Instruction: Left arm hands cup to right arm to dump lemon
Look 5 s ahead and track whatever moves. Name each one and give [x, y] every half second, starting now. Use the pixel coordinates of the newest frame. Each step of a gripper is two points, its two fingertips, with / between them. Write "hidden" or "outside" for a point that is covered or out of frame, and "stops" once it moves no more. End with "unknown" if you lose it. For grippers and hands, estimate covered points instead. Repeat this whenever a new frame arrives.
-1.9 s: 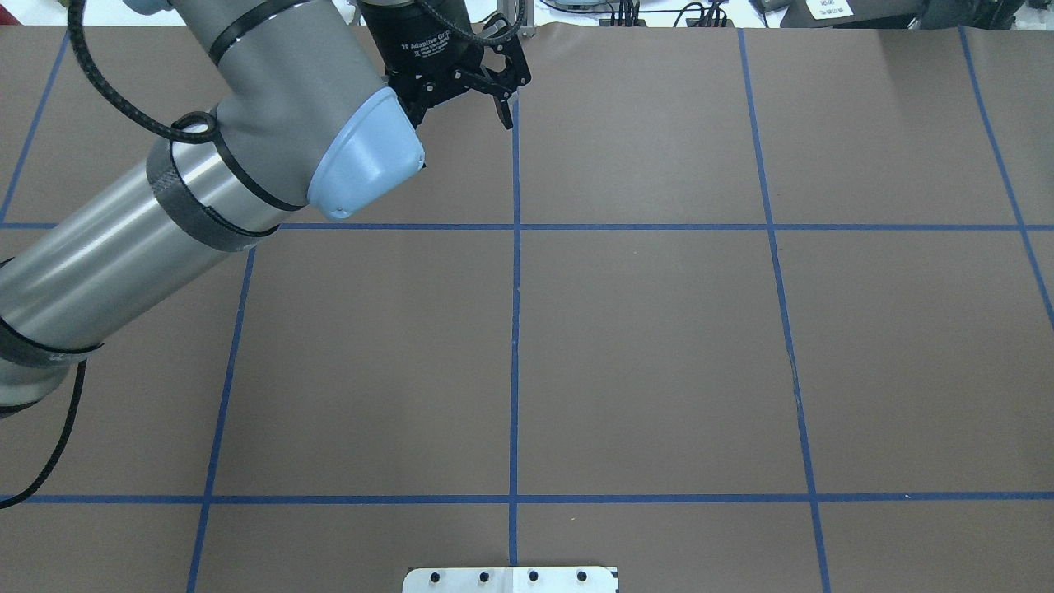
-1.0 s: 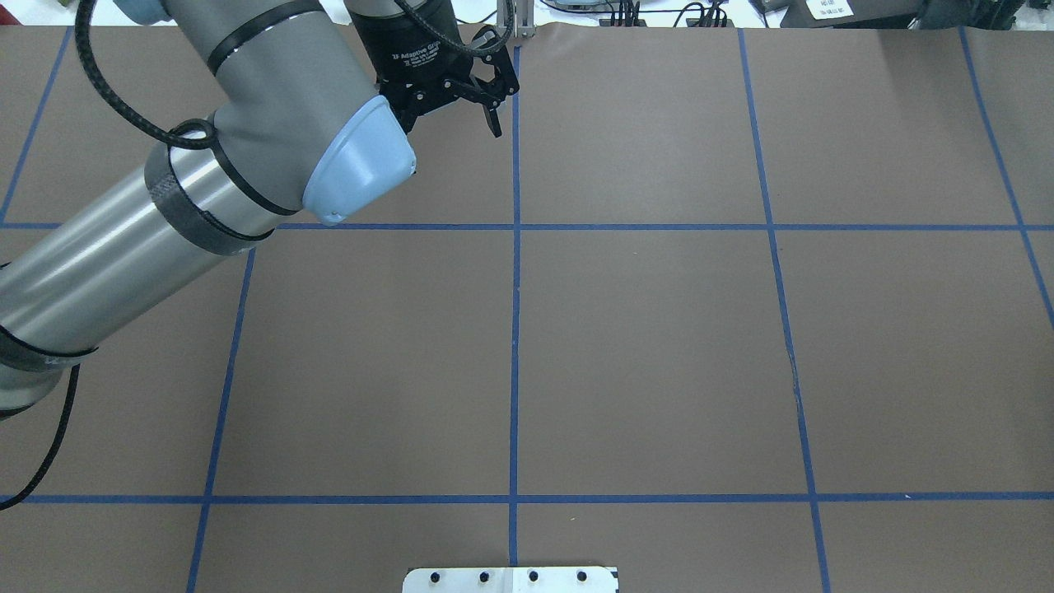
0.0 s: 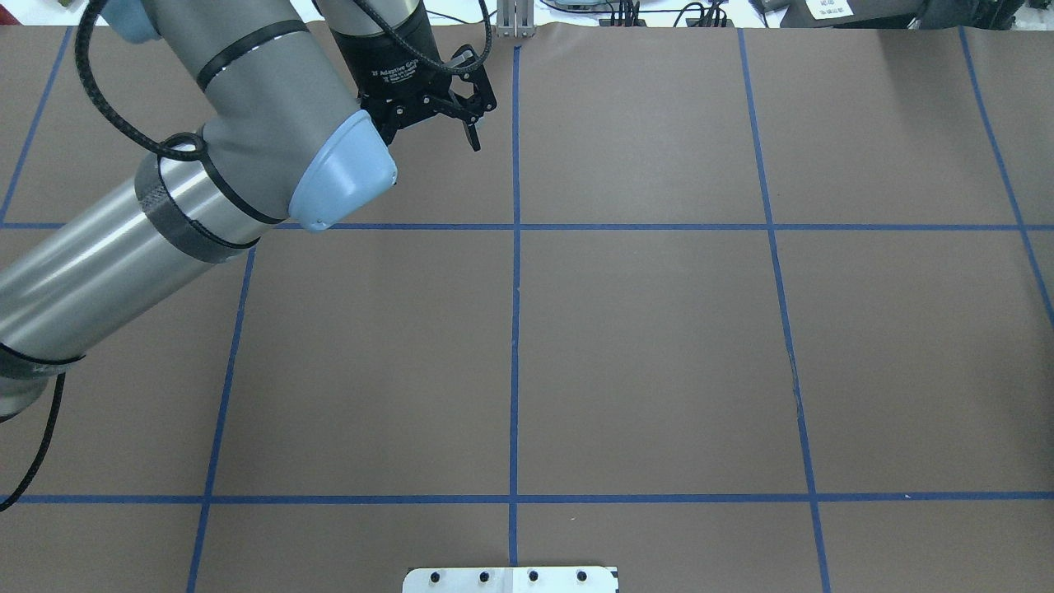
white cup: hidden hidden hidden hidden hidden [919, 29] [817, 93] [714, 157] [646, 199] [632, 207] [617, 215]
robot's left gripper: [396, 178]/[472, 147] [395, 180]/[471, 149] [390, 183]/[466, 152] [386, 174]/[462, 141] [371, 146]/[450, 110] [364, 131]/[442, 94] [370, 122]/[450, 85] [394, 114]/[477, 76] [430, 135]/[513, 101] [475, 141]/[557, 110] [517, 169]/[594, 143]
robot's right gripper: outside outside outside outside outside [885, 10]/[928, 22] [753, 108]/[801, 104] [651, 210]/[704, 195] [601, 232]/[660, 214] [585, 241]/[645, 221] [577, 248]/[636, 228]

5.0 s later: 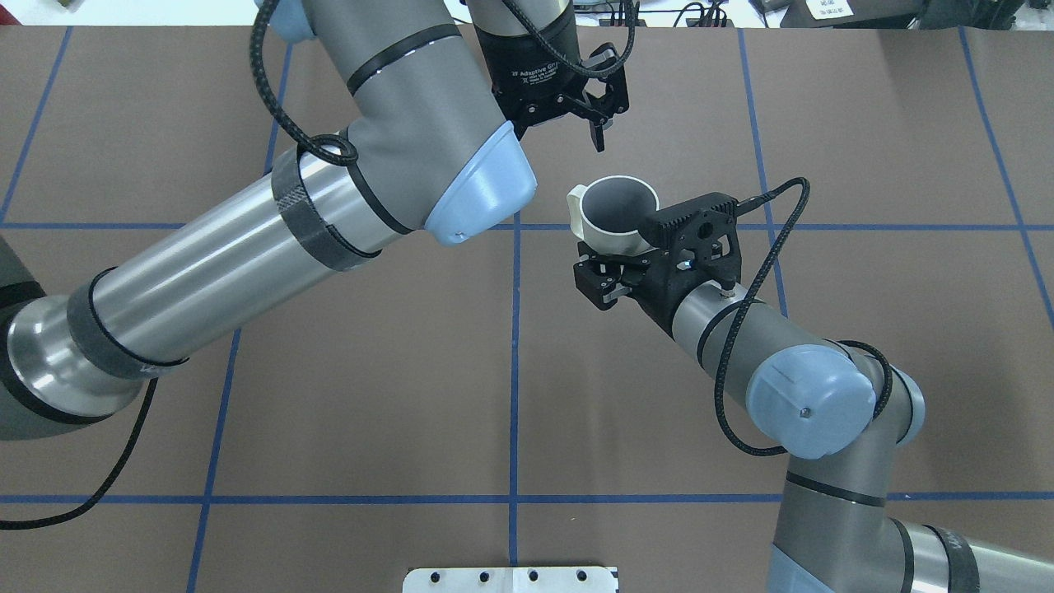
robot's left gripper: [518, 171]/[594, 145] [535, 197]/[607, 175] [543, 205]/[608, 186] [549, 210]/[602, 194] [556, 212]/[598, 200] [563, 217]/[596, 208] [566, 218]/[593, 210] [567, 218]/[593, 211] [577, 217]/[585, 215] stops

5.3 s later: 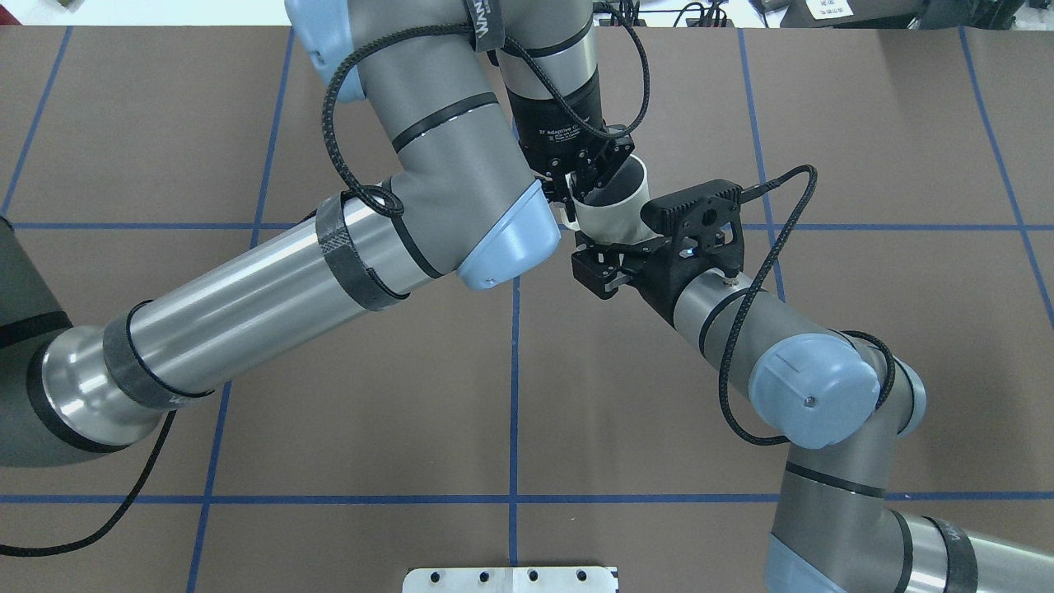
white cup: [609, 201] [608, 196] [595, 170] [581, 141] [563, 113] [497, 94] [362, 101] [214, 154] [133, 213] [103, 247] [96, 265]
robot's left gripper: [573, 214]/[577, 212] [570, 208]/[575, 207] [562, 187]/[567, 185] [549, 155]/[554, 154] [525, 118]/[530, 116] [473, 92]/[478, 90] [323, 101]/[327, 99] [179, 155]/[183, 154] [81, 223]/[85, 222] [70, 248]/[75, 247] [63, 271]/[67, 270]
robot's right gripper: [575, 236]/[641, 216] [577, 237]/[643, 216] [578, 237]/[643, 216] [577, 237]/[643, 216] [587, 223]/[653, 203] [652, 162]/[717, 141] [763, 127]/[823, 107] [860, 138]/[917, 120] [915, 161]/[970, 146] [924, 170]/[979, 156] [922, 170]/[976, 155]

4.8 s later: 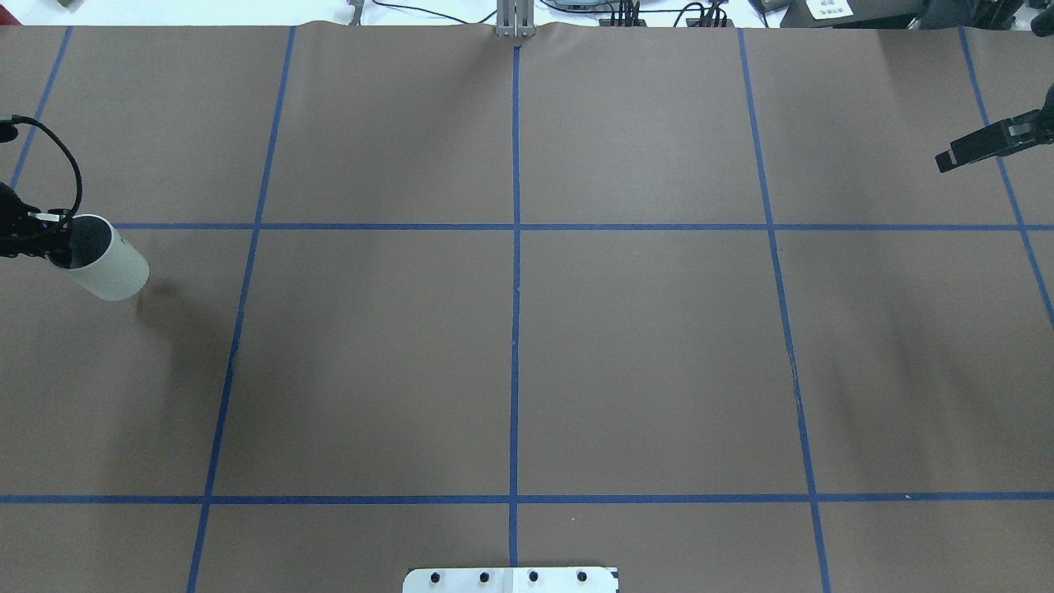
white cup: [99, 257] [93, 274] [98, 295] stops
robot's left gripper: [66, 260]/[70, 259] [59, 278]/[64, 277] [60, 296]/[65, 295] [55, 305]/[88, 300] [21, 306]/[91, 297] outside outside outside outside outside outside
robot's right gripper: [923, 170]/[977, 156] [920, 171]/[974, 157] [919, 173]/[972, 159] [920, 173]/[974, 158] [926, 174]/[981, 160] [979, 179]/[1036, 161] outside outside outside outside outside

